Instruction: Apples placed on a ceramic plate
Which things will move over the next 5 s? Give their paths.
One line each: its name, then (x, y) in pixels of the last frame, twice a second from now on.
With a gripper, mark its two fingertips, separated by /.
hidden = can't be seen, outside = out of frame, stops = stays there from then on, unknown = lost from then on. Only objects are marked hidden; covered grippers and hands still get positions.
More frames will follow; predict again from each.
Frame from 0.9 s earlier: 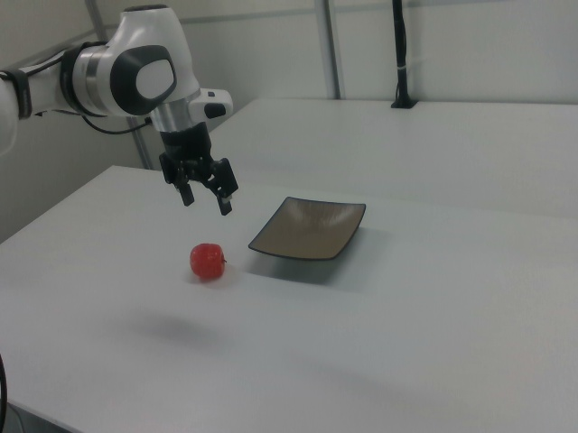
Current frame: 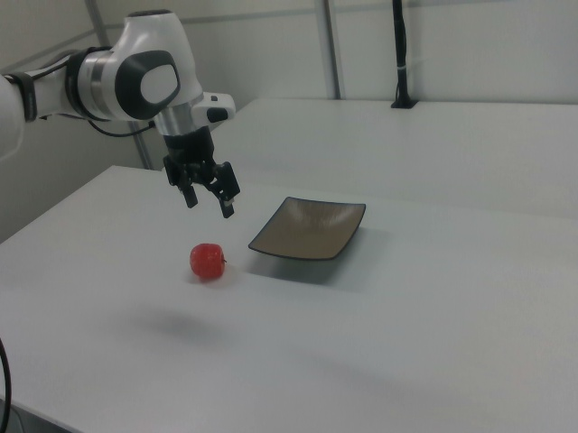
red apple: (208, 262) (208, 262) (208, 262) (208, 262) (208, 262) (208, 260) (209, 258) (226, 237) (247, 211) (269, 199) (282, 212)
gripper: (229, 215)/(196, 206) (221, 220)/(204, 201) (213, 227)/(211, 202) (204, 255)/(207, 231) (206, 258)/(209, 234) (208, 268)/(210, 245) (211, 266)/(211, 249) (217, 244)/(217, 227) (243, 222)/(244, 202) (272, 209)/(273, 187) (273, 214)/(275, 185)

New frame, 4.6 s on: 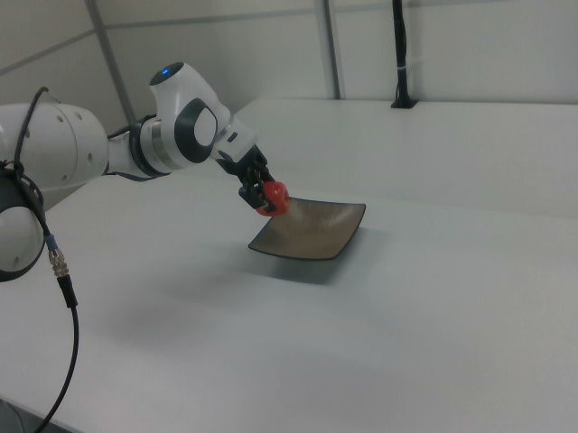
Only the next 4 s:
red apple: (272, 198) (284, 213) (295, 228) (300, 231) stops
gripper: (273, 209)/(274, 187) (273, 214)/(275, 185) (274, 214)/(274, 185) (274, 218)/(269, 194) (263, 218)/(248, 203) (250, 218)/(219, 213) (241, 211)/(207, 204) stops

